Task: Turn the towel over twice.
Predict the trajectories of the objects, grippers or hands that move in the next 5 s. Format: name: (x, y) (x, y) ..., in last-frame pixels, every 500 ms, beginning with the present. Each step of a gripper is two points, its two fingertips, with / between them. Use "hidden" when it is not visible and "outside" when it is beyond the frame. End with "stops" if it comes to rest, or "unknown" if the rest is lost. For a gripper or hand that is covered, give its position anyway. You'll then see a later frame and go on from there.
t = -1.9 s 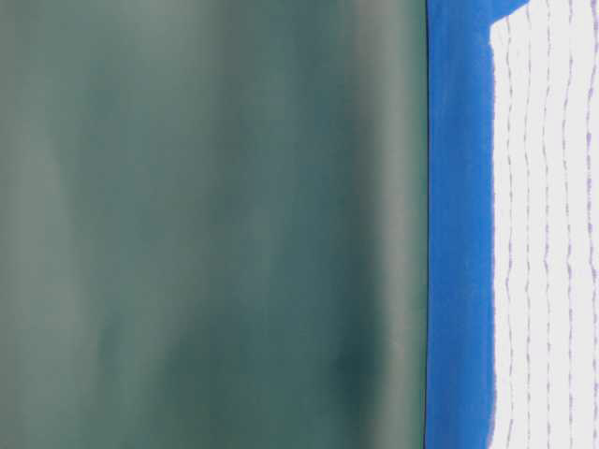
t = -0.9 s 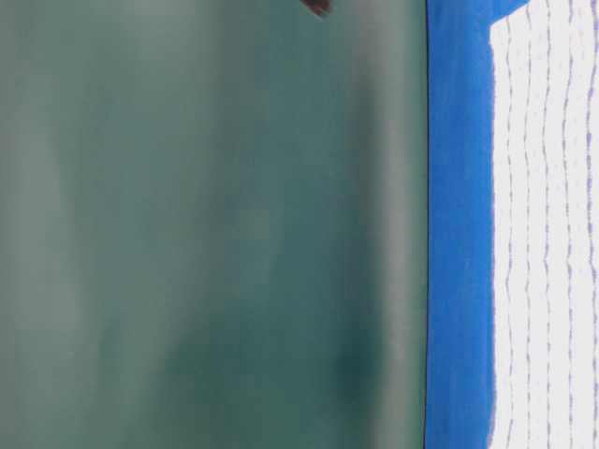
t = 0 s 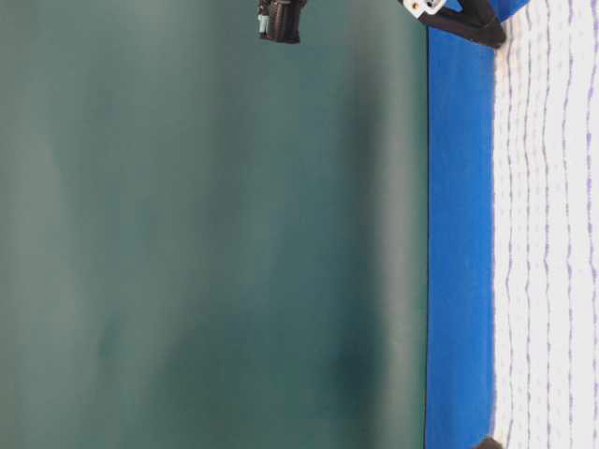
blue-striped white towel: (554, 226) (554, 226) (547, 226) (442, 221) (351, 217) (313, 217) (393, 223) (497, 225) (543, 228) stops
right gripper: (497, 48)/(505, 38) (493, 46)/(499, 38) (458, 51)/(464, 44) (310, 44)/(316, 38) (194, 33)/(200, 28) (161, 21)/(168, 15) (248, 12)/(255, 7) outside outside outside outside
left gripper: (489, 438)/(501, 445) (490, 446)/(495, 447) (464, 443)/(472, 447) (308, 411)/(315, 415) (189, 392)/(195, 397) (161, 397)/(169, 402) (255, 412)/(261, 416) outside outside outside outside

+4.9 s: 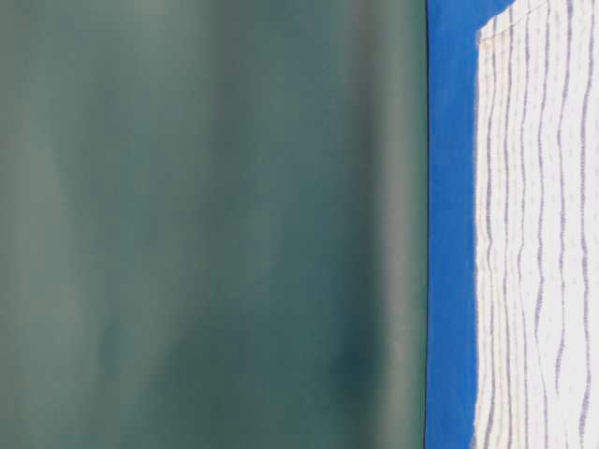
blue-striped white towel: (547, 228) (547, 228) (547, 228) (547, 228) (547, 228) (547, 228) (547, 228) (547, 228) (515, 230) (440, 232) (329, 229)
right gripper: outside outside outside outside (336, 29)/(344, 22) (400, 42)/(409, 34) (469, 52)/(478, 43) (482, 53)/(489, 44) (416, 52)/(423, 44) (296, 47)/(302, 41) (188, 31)/(194, 25)
left gripper: outside outside outside outside outside (446, 425)/(458, 434) (467, 424)/(478, 433) (483, 426)/(493, 435) (407, 414)/(415, 421) (269, 393)/(277, 398) (173, 404)/(181, 409)

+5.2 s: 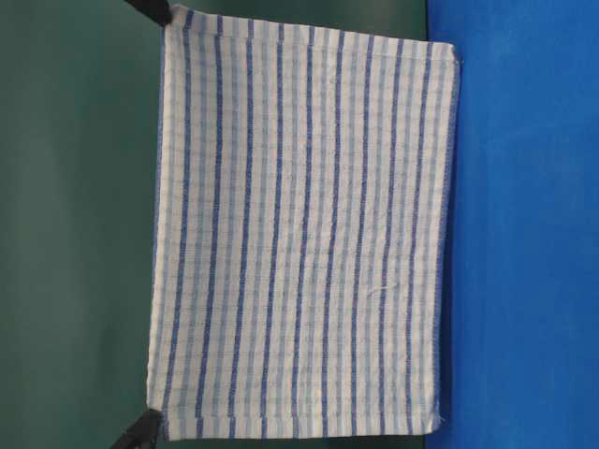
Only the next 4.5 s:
blue-striped white towel: (303, 230) (361, 234) (486, 236) (544, 233) (549, 232) stops
right gripper: (165, 25)/(171, 19) (232, 19)/(239, 12) outside outside outside outside outside outside outside outside
left gripper: (153, 409)/(161, 414) (227, 419)/(238, 427) outside outside outside outside outside outside outside outside

